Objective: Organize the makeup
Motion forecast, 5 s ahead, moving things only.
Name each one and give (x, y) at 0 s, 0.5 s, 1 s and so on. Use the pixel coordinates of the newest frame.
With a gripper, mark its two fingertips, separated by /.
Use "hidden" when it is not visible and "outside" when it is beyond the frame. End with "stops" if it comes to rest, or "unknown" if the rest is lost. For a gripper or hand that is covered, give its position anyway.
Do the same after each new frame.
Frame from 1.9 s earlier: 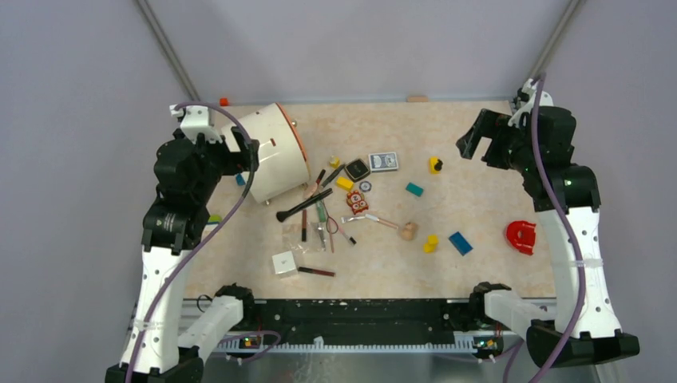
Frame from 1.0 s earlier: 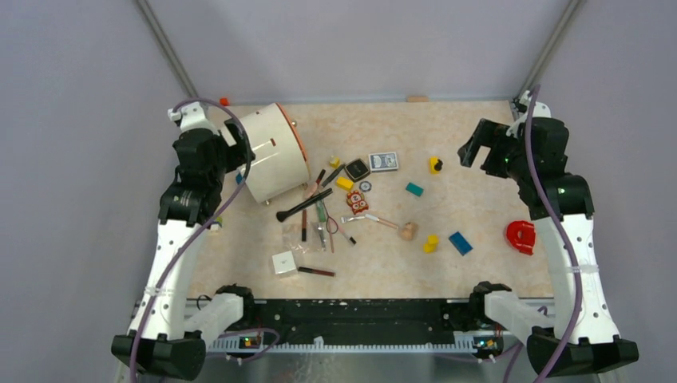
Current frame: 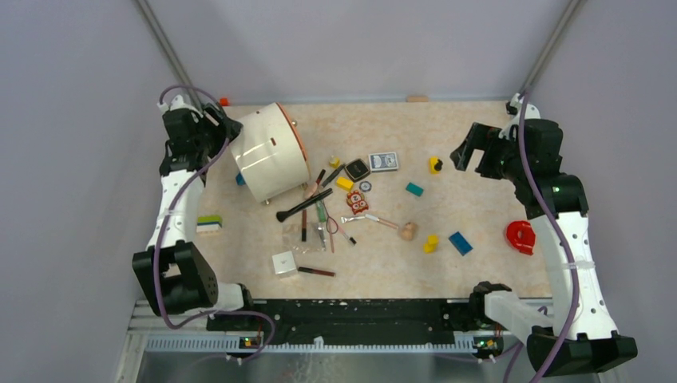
cream round organizer with orange drawer: (270, 152) (285, 142) (300, 132) (309, 126) (310, 125) (311, 125) (314, 121) (315, 120) (315, 119) stops
robot's left gripper: (226, 138)/(241, 124) (248, 110)/(264, 101) (278, 90)/(299, 87) (287, 83)/(311, 83) (260, 71)/(289, 68) (252, 127)/(279, 119) (268, 130)/(290, 123) (266, 118)/(288, 111) (296, 133)/(322, 134) (289, 145)/(318, 149) (265, 142)/(293, 142)
robot's right gripper: (453, 154)/(486, 160) (449, 155)/(481, 160) (446, 158)/(477, 163) (444, 163)/(475, 169) (443, 162)/(473, 168) (440, 164)/(470, 169) (437, 164)/(465, 170) (432, 168)/(458, 174) stops

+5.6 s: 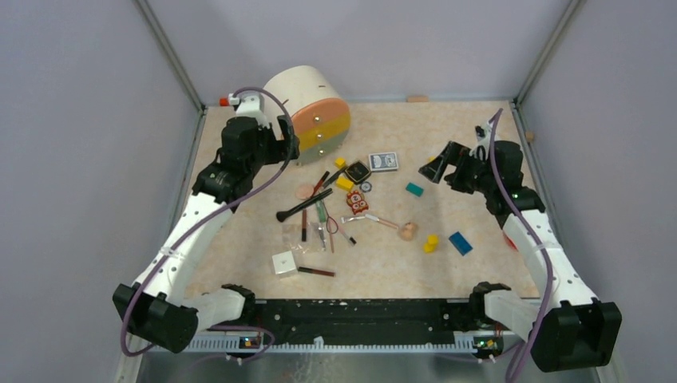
robot's left gripper: (267, 144)/(298, 140) (265, 169)/(296, 167) (247, 186)/(279, 185) stops
robot's right gripper: (420, 169)/(443, 177) (383, 170)/(404, 174) (338, 146)/(351, 151) (317, 124)/(327, 130) (312, 122)/(320, 127) (313, 121)/(315, 122) (320, 134)/(322, 135) (323, 141)/(325, 142) (326, 147)/(328, 148) (324, 150)/(332, 152) (338, 149)/(353, 151)

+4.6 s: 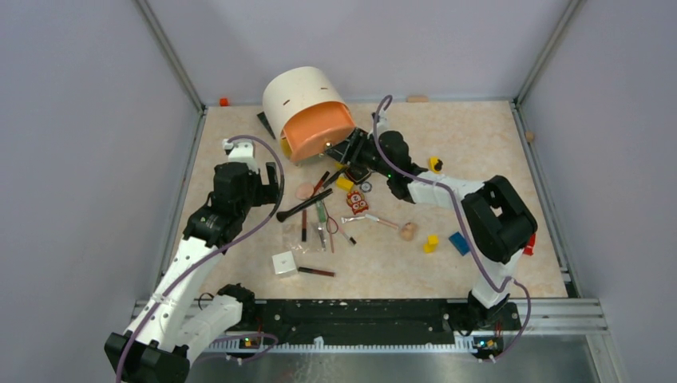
beige makeup sponge: (408, 231) (408, 231) (408, 231) (408, 231) (408, 231) (408, 231) (408, 231) (407, 225) (401, 197) hidden (316, 131)
robot's right gripper: (324, 152)/(334, 155) (347, 151)/(363, 152) (382, 196)/(402, 193) (385, 213)/(402, 207) (397, 215)/(420, 215) (399, 218)/(418, 220) (403, 224)/(419, 225) (403, 231)/(414, 231) (389, 177)/(398, 177) (328, 105)/(336, 105) (307, 109)/(324, 107)

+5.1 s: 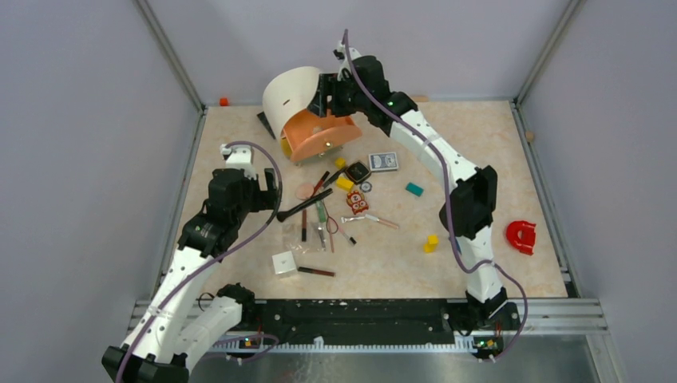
thin peach makeup stick: (331, 239) (331, 239) (331, 239) (331, 239) (331, 239) (331, 239) hidden hidden (332, 109) hidden hidden
robot's right gripper: (307, 110)/(325, 107) (337, 117)/(357, 110) (328, 214)/(344, 201) (330, 232)/(340, 228) (327, 236)/(336, 233) (329, 235)/(334, 233) (346, 241)/(347, 241) (357, 219)/(357, 219) (348, 130)/(349, 129) (326, 117)/(326, 117) (320, 112)/(320, 111)

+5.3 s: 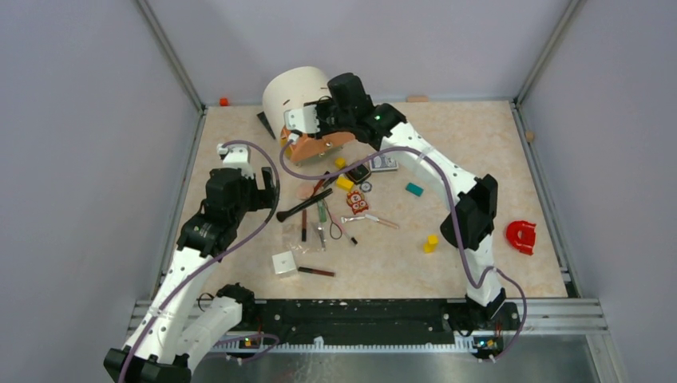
pink brush with black tip: (343, 230) (343, 230) (343, 230) (343, 230) (343, 230) (342, 224) (341, 215) (341, 206) hidden hidden hidden
robot's right gripper: (318, 119)/(317, 108) (329, 115)/(336, 100) (360, 186)/(372, 179) (351, 229)/(362, 222) (340, 232)/(350, 226) (340, 232)/(341, 231) (347, 218)/(348, 217) (351, 198)/(351, 197) (336, 121)/(335, 120) (319, 123)/(319, 122) (316, 119)/(315, 113)

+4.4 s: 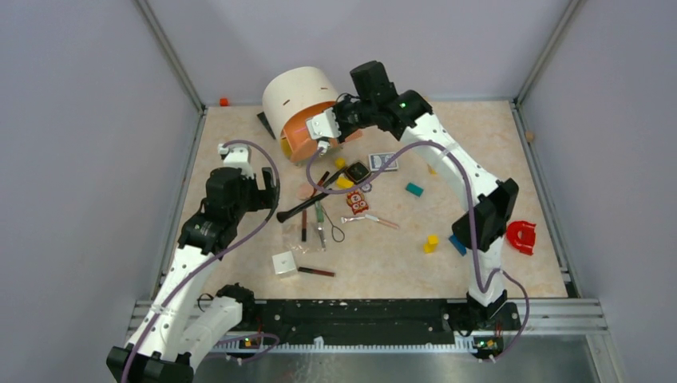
robot's right gripper: (321, 122)/(321, 122) (317, 123)/(316, 118) (327, 108)/(330, 96) (369, 117)/(380, 109) (327, 114)/(335, 107) (300, 133)/(308, 125) (300, 133)/(308, 123) (289, 113)/(297, 104) (302, 117)/(313, 106) (370, 155)/(385, 148) (363, 214)/(374, 208)

